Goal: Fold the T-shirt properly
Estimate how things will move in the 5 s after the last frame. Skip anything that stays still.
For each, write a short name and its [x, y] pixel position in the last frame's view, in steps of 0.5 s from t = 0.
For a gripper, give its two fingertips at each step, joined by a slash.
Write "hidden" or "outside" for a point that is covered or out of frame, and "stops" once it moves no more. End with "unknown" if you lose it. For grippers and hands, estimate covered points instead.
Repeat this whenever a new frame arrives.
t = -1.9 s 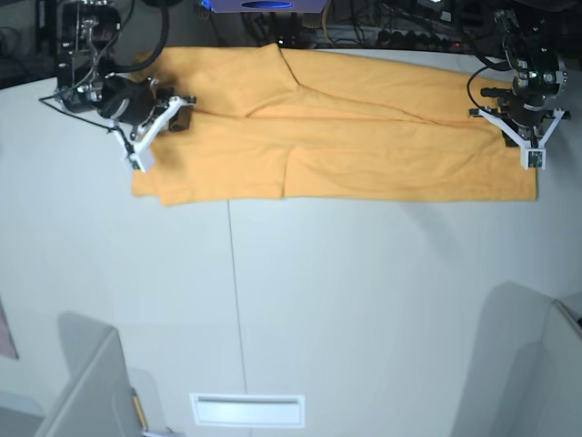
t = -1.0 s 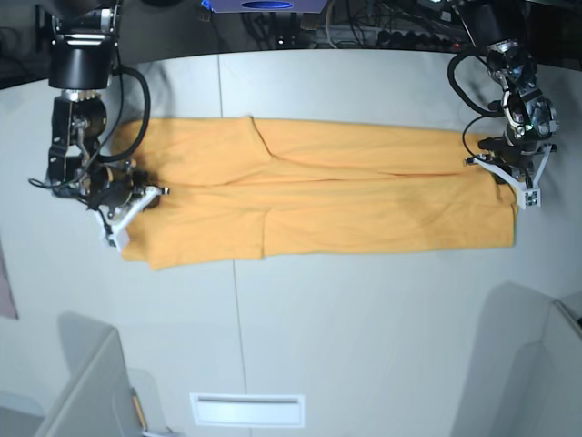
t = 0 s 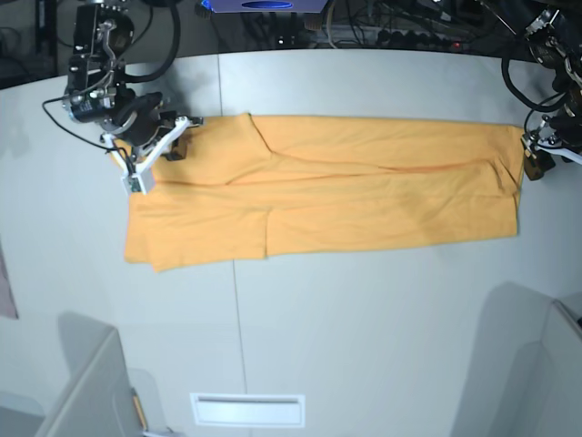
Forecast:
orange T-shirt: [310, 188] [310, 188] [315, 188] [332, 185] [320, 185] [307, 185] [301, 183] stops
pink cloth: [5, 290] [5, 290] [5, 290] [5, 290] [5, 290] [5, 290] [7, 246] [8, 215] [9, 208] stops
robot's left gripper: [561, 163]/[530, 176] [522, 186]/[489, 204] [505, 185]/[500, 188] [534, 184]/[531, 185] [474, 191]/[470, 190] [393, 200]/[388, 199] [355, 201]/[351, 199] [351, 192]/[346, 190] [350, 194]/[345, 191] [307, 189]/[269, 159] [384, 208]/[384, 208]
robot's right gripper: [181, 162]/[181, 162] [184, 159]/[184, 159] [184, 159]/[184, 159] [196, 160]/[195, 160] [194, 170]/[194, 170] stops

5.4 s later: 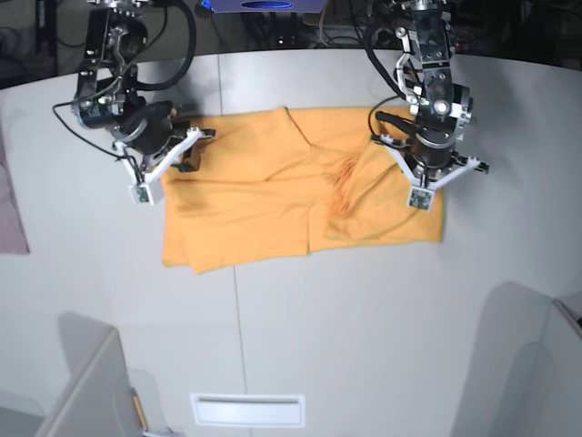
orange T-shirt: [300, 183] [300, 183] [300, 183] [300, 183] [300, 183] [297, 185] [293, 186] [301, 188] [321, 187] [340, 186] [358, 184]
pink cloth: [9, 208] [7, 219] [7, 221] [7, 221] [7, 221] [7, 221] [7, 221] [7, 221] [5, 213] [5, 202] [5, 189]
robot's left gripper: [418, 185]/[418, 185] [313, 162]/[313, 162] [438, 175]/[437, 175] [531, 147]/[531, 147] [521, 149]/[521, 149] [488, 158]/[488, 158] [462, 152]/[462, 152] [442, 160]/[442, 160] [436, 171]/[436, 171] [424, 172]/[424, 172] [418, 172]/[418, 172]
robot's right gripper: [194, 173]/[193, 173] [194, 173]/[194, 173] [157, 196]/[146, 194] [161, 214]/[139, 209] [187, 201]/[170, 196] [203, 203]/[187, 199] [198, 198]/[196, 198] [198, 237]/[196, 236] [248, 240]/[245, 240] [338, 210]/[336, 211] [384, 195]/[382, 196]

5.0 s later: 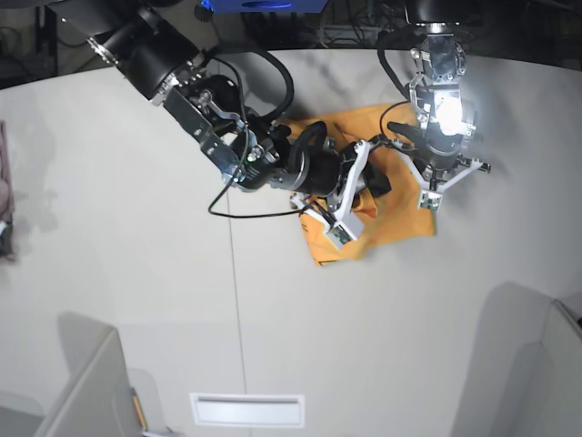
pink cloth: [5, 189] [5, 184] [5, 184] [5, 184] [5, 184] [5, 184] [5, 175] [4, 168] [4, 163] [4, 159] [4, 156]
robot's left gripper: [418, 172]/[418, 172] [490, 168]/[490, 168] [527, 153]/[527, 153] [550, 150]/[550, 151] [561, 147]/[561, 147] stops
robot's right gripper: [384, 195]/[382, 196] [379, 175]/[357, 182] [411, 183]/[383, 196] [458, 147]/[436, 170] [304, 215]/[303, 215] [358, 149]/[358, 149] [366, 169]/[366, 169] [363, 179]/[335, 196] [364, 181]/[340, 198] [372, 186]/[366, 191] [385, 188]/[385, 188]

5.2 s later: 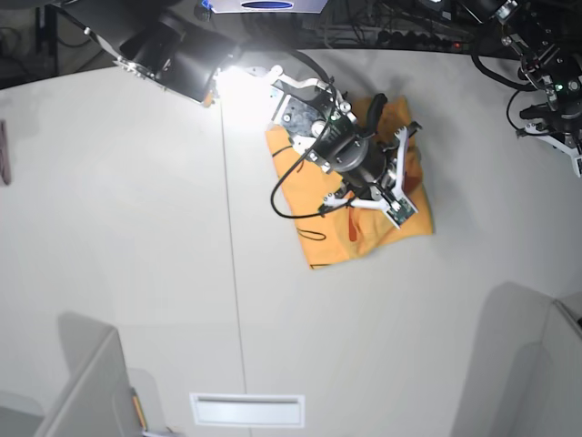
pink cloth: [4, 155] [3, 153] [3, 156] [4, 169] hidden hidden hidden hidden hidden hidden hidden
robot's left gripper: [562, 147]/[562, 147] [560, 148]/[560, 148] [560, 150]/[560, 150] [560, 150]/[560, 150] [560, 147]/[560, 147] [561, 147]/[560, 147] [554, 147]/[554, 147] [524, 156]/[524, 156] [497, 125]/[497, 125] [463, 112]/[459, 111] [465, 131]/[464, 131]
robot's right gripper: [399, 200]/[398, 201] [411, 242]/[411, 242] [398, 236]/[397, 237] [355, 193]/[355, 193] [349, 186]/[349, 186] [399, 201]/[399, 201] [441, 217]/[441, 217] [380, 204]/[379, 204] [351, 164]/[351, 164] [329, 137]/[315, 143] [243, 200]/[243, 200]

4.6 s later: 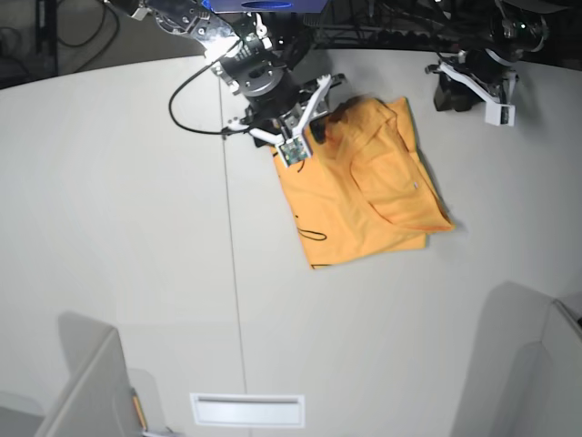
orange T-shirt: [356, 184] [356, 184] [356, 184] [344, 198] stops
robot's left gripper: [454, 108]/[438, 107] [458, 139]/[458, 140] [431, 181]/[431, 181] [399, 249]/[398, 249] [440, 209]/[440, 209] [469, 157]/[451, 163] [421, 165]/[399, 169] [409, 171]/[389, 174] [408, 166]/[389, 170] [408, 167]/[390, 171] [400, 169]/[399, 169]
robot's right gripper: [321, 146]/[299, 155] [248, 195]/[248, 195] [261, 157]/[261, 157] [286, 140]/[286, 140] [236, 162]/[236, 162] [235, 161]/[235, 161] [231, 168]/[231, 168] stops

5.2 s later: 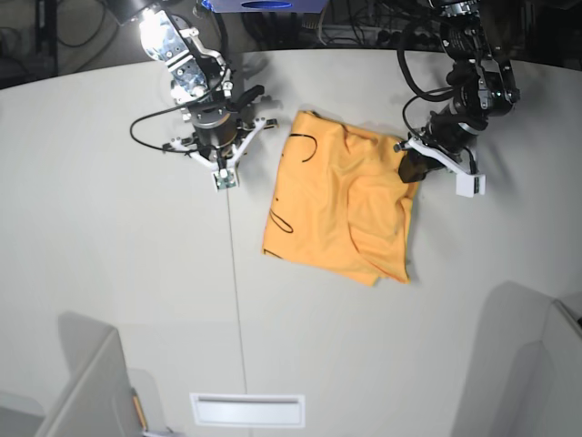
orange T-shirt: [344, 198] [349, 198] [356, 198] [365, 198] stops
robot's left gripper: [403, 177]/[402, 177] [417, 182]/[415, 182] [438, 186]/[437, 186] [450, 182]/[449, 182] [468, 190]/[467, 191] [472, 188]/[466, 190] [516, 210]/[491, 221] [460, 225]/[432, 231] [444, 222]/[402, 231] [425, 220]/[387, 227] [394, 221]/[389, 220]
robot's right gripper: [231, 170]/[231, 170] [253, 179]/[253, 179] [311, 192]/[311, 192] [328, 176]/[328, 176] [322, 180]/[322, 180] [319, 181]/[319, 181] [317, 199]/[317, 199] [300, 194]/[300, 194] [297, 195]/[297, 195] [296, 195]/[296, 195] [233, 204]/[233, 204]

